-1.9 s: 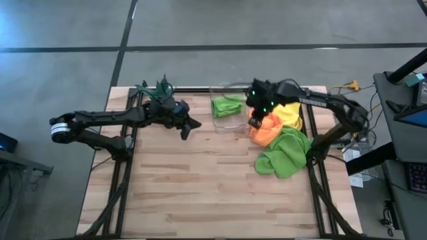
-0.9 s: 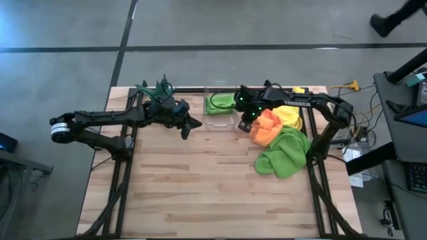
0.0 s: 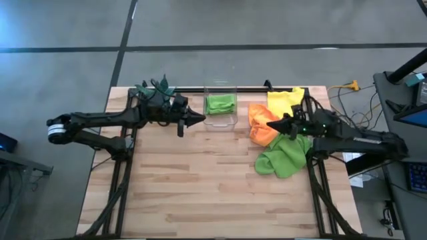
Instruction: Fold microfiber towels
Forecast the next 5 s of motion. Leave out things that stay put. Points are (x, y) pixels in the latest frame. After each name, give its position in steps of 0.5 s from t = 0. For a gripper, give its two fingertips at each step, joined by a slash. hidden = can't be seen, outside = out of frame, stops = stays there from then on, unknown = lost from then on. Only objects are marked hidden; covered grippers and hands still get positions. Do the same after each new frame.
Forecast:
orange microfiber towel: (265, 125) (265, 125) (265, 125) (265, 125) (265, 125) (265, 125) (265, 125) (265, 125) (264, 124) (263, 122) (255, 126)
robot's left gripper: (206, 118)/(206, 118) (213, 113)/(213, 113) (196, 121)/(196, 121) (184, 124)/(184, 124) (189, 130)/(189, 130) (185, 135)/(185, 135) (184, 136)/(184, 136) (186, 138)/(186, 138) (186, 138)/(186, 138) (186, 137)/(186, 137) (194, 133)/(194, 133)
robot's right gripper: (266, 124)/(266, 124) (263, 118)/(263, 118) (257, 109)/(257, 109) (266, 122)/(272, 121) (260, 113)/(264, 111) (258, 100)/(263, 96) (257, 107)/(261, 103) (260, 109)/(263, 105) (260, 111)/(260, 111) (265, 95)/(265, 94) (265, 106)/(265, 106)

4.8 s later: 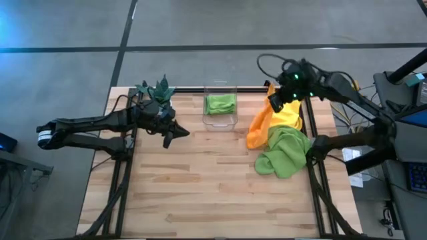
orange microfiber towel: (262, 123) (245, 132) (229, 140) (223, 149) (189, 155) (200, 178) (235, 202) (220, 218) (216, 206) (217, 202) (218, 201)
robot's left gripper: (189, 134)/(189, 134) (195, 135)/(195, 135) (190, 137)/(190, 137) (182, 142)/(182, 142) (182, 126)/(182, 126) (177, 114)/(177, 114) (181, 115)/(181, 115) (179, 118)/(179, 118) (178, 118)/(178, 118) (184, 137)/(184, 137) (186, 171)/(186, 171)
robot's right gripper: (268, 98)/(268, 98) (250, 116)/(250, 116) (232, 120)/(232, 120) (213, 136)/(213, 136) (183, 140)/(183, 140) (202, 168)/(202, 168) (238, 211)/(238, 211) (210, 217)/(210, 217) (206, 164)/(206, 164) (216, 154)/(218, 149) (233, 172)/(233, 165)

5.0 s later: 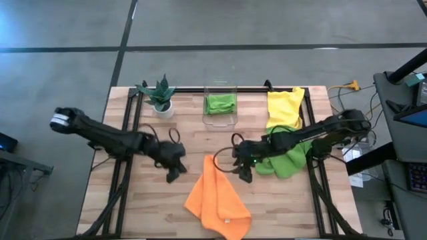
orange microfiber towel: (218, 201) (218, 201) (218, 201) (218, 201) (218, 201) (218, 201) (214, 186) (202, 164) (196, 160) stops
robot's left gripper: (186, 171)/(186, 171) (192, 201)/(192, 201) (186, 198)/(186, 198) (175, 200)/(178, 209) (178, 194)/(181, 207) (188, 192)/(189, 204) (180, 173)/(180, 174) (174, 137)/(174, 138) (166, 140)/(168, 142) (189, 164)/(193, 172) (203, 183)/(201, 193)
robot's right gripper: (233, 172)/(233, 165) (238, 184)/(238, 178) (246, 190)/(245, 184) (248, 190)/(247, 184) (249, 191)/(248, 184) (250, 194)/(250, 187) (248, 191)/(248, 184) (233, 179)/(233, 173) (225, 174)/(225, 168) (220, 181)/(221, 175) (224, 195)/(225, 190)

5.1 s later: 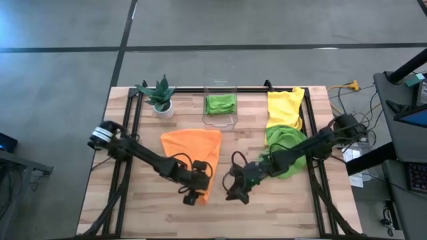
robot's left gripper: (206, 184)/(204, 194) (206, 182)/(203, 190) (205, 178)/(204, 185) (205, 186)/(205, 186) (206, 186)/(206, 186) (212, 180)/(206, 187) (208, 180)/(202, 187) (206, 182)/(202, 189) (207, 184)/(206, 184) (208, 181)/(208, 181) (209, 180)/(209, 180)
robot's right gripper: (226, 200)/(227, 195) (230, 208)/(232, 204) (227, 208)/(229, 203) (227, 208)/(229, 203) (227, 208)/(229, 203) (227, 208)/(229, 203) (227, 208)/(229, 204) (227, 209)/(229, 204) (227, 209)/(229, 204) (221, 189)/(224, 185) (213, 172)/(218, 169)

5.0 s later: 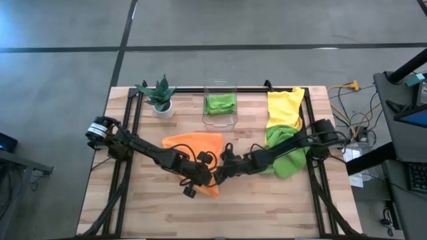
orange microfiber towel: (197, 160) (197, 159) (195, 160) (191, 166) (192, 169) stops
robot's left gripper: (209, 180)/(209, 180) (204, 179)/(204, 179) (194, 182)/(194, 182) (184, 199)/(184, 199) (172, 204)/(173, 210) (163, 198)/(165, 207) (159, 188)/(160, 197) (157, 187)/(158, 196) (159, 194)/(159, 202) stops
robot's right gripper: (213, 172)/(218, 169) (215, 175)/(220, 170) (215, 175)/(220, 171) (214, 175)/(219, 171) (214, 174)/(219, 169) (213, 175)/(217, 170) (202, 200)/(202, 191) (192, 196)/(191, 188) stops

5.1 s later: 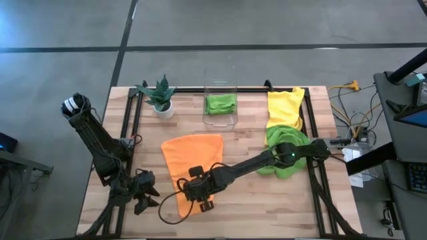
orange microfiber towel: (193, 171) (193, 171) (193, 171) (193, 171) (193, 171) (193, 171) (192, 171) (192, 171) (193, 173) (201, 178) (213, 185)
robot's right gripper: (195, 194)/(194, 189) (194, 189)/(194, 189) (201, 184)/(201, 184) (220, 201)/(220, 201) (198, 204)/(199, 198) (191, 187)/(192, 182) (194, 185)/(195, 180) (193, 181)/(193, 181) (208, 179)/(208, 179) (232, 194)/(232, 194) (247, 210)/(251, 206)

